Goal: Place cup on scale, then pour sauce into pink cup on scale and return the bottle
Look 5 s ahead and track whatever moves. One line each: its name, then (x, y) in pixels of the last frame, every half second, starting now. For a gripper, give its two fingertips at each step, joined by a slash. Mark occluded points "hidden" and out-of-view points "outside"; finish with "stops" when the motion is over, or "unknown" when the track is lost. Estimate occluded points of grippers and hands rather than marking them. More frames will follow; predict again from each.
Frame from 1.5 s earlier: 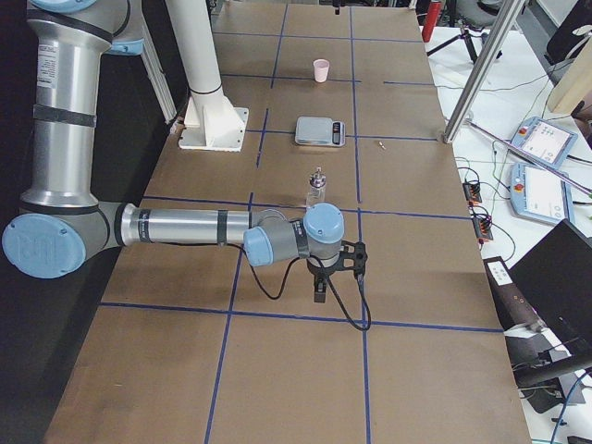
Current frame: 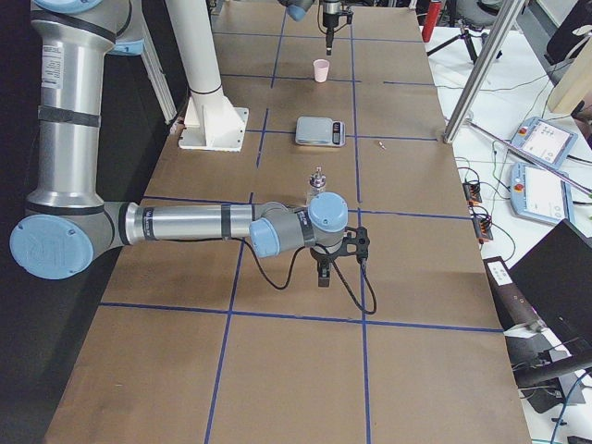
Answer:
pink cup: (321, 70) (321, 70) (321, 70) (321, 73) (321, 84) (322, 95) (319, 107) (316, 118) stops
robot's left gripper: (331, 48)/(330, 55) (326, 55)/(325, 63) (322, 61)/(320, 68) (321, 66)/(321, 67) (330, 68)/(330, 68) (320, 90)/(320, 91) (314, 106)/(314, 107) (316, 112)/(316, 112) (318, 112)/(318, 113) (317, 113)/(318, 114) (317, 106)/(318, 112)
robot's right gripper: (323, 251)/(323, 280) (325, 249)/(325, 278) (325, 249)/(325, 278) (326, 249)/(326, 278) (329, 243)/(330, 272) (328, 235)/(330, 263) (327, 234)/(329, 262) (327, 232)/(329, 260) (326, 232)/(329, 259) (324, 229)/(327, 256) (318, 208)/(321, 234)

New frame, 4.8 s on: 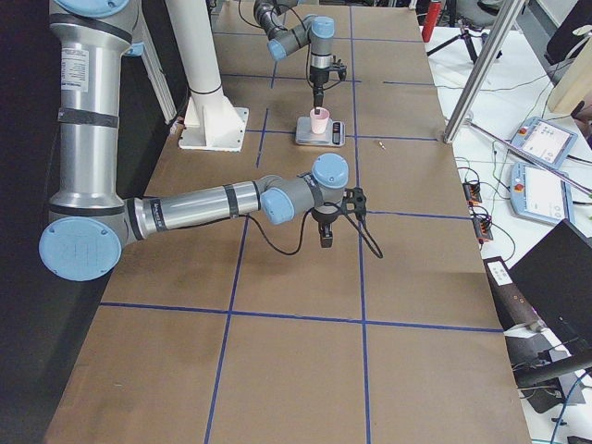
robot's left gripper: (317, 108)/(318, 115) (319, 103)/(320, 109) (327, 96)/(327, 102) (341, 77)/(339, 83) (352, 60)/(349, 67) (354, 57)/(351, 64) stops
robot's right gripper: (321, 217)/(324, 243) (308, 194)/(311, 218) (289, 184)/(291, 206) (286, 181)/(284, 199) (297, 177)/(295, 196) (308, 185)/(307, 203) (310, 187)/(310, 206) stops

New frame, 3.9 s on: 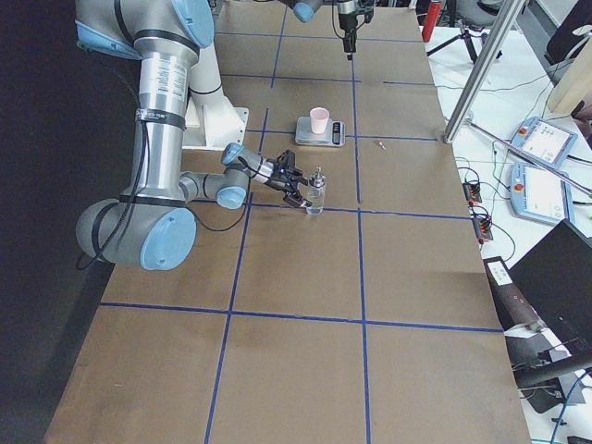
clear glass sauce bottle: (316, 193) (316, 193) (316, 193) (316, 193) (317, 193) (317, 192) (319, 185) (321, 178) (324, 164) (328, 142) (329, 132)
robot's left gripper: (354, 54)/(351, 61) (354, 53)/(351, 60) (354, 53)/(351, 60) (354, 53)/(351, 60) (354, 53)/(351, 60) (354, 52)/(351, 60) (354, 52)/(350, 59) (353, 51)/(350, 58) (353, 51)/(349, 58) (352, 45)/(348, 53) (356, 35)/(351, 43)
robot's right gripper: (312, 187)/(311, 205) (311, 188)/(312, 207) (311, 190)/(313, 208) (313, 188)/(315, 206) (318, 188)/(321, 206) (322, 186)/(325, 204) (325, 188)/(328, 200) (327, 177)/(331, 186) (329, 163)/(334, 171) (332, 144)/(337, 150) (334, 135)/(340, 136)

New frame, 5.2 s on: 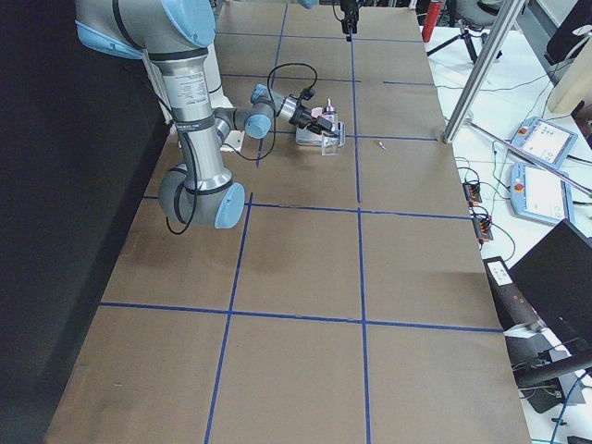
clear glass sauce bottle: (329, 130) (329, 133) (329, 135) (329, 137) (331, 133) (333, 128) (334, 126) (329, 128) (325, 131) (320, 133) (317, 139)
robot's right gripper: (334, 137)/(340, 135) (333, 143)/(339, 138) (334, 144)/(340, 136) (334, 143)/(340, 132) (336, 139)/(342, 126) (338, 135)/(344, 121) (338, 134)/(344, 118) (338, 133)/(343, 118) (334, 137)/(339, 125) (324, 135)/(328, 132) (322, 140)/(326, 142)

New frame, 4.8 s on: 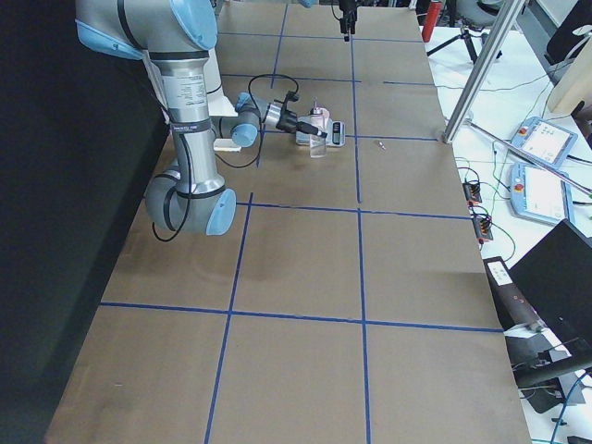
clear glass sauce bottle: (317, 133) (317, 148) (316, 163) (315, 178) (317, 181) (318, 183) stops
robot's right gripper: (323, 136)/(327, 137) (321, 150)/(324, 157) (324, 169)/(324, 180) (323, 177)/(323, 189) (326, 178)/(326, 190) (327, 182)/(326, 194) (326, 183)/(326, 195) (325, 188)/(324, 206) (326, 181)/(325, 200) (320, 178)/(320, 198) (306, 178)/(307, 197)

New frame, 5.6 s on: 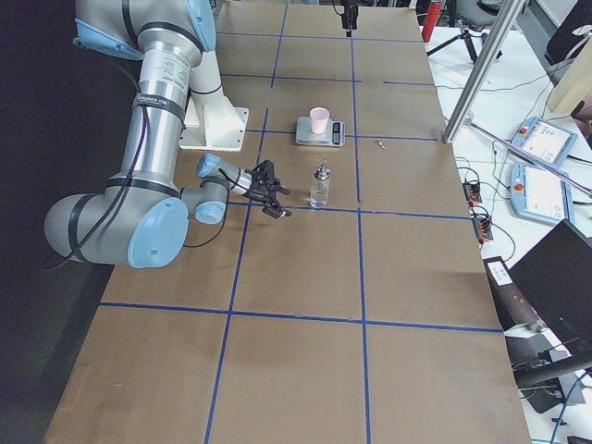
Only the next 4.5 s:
robot's left gripper: (355, 31)/(350, 38) (360, 27)/(354, 34) (363, 17)/(357, 23) (363, 3)/(358, 10) outside/(341, 2) outside/(339, 3) outside/(338, 3) outside/(337, 0) stops
robot's right gripper: (290, 195)/(292, 214) (298, 209)/(300, 229) (315, 224)/(321, 246) (336, 238)/(345, 263) (330, 261)/(337, 290) (326, 260)/(333, 289) (342, 240)/(349, 268) (344, 233)/(349, 261) (340, 250)/(345, 278) (338, 256)/(343, 284)

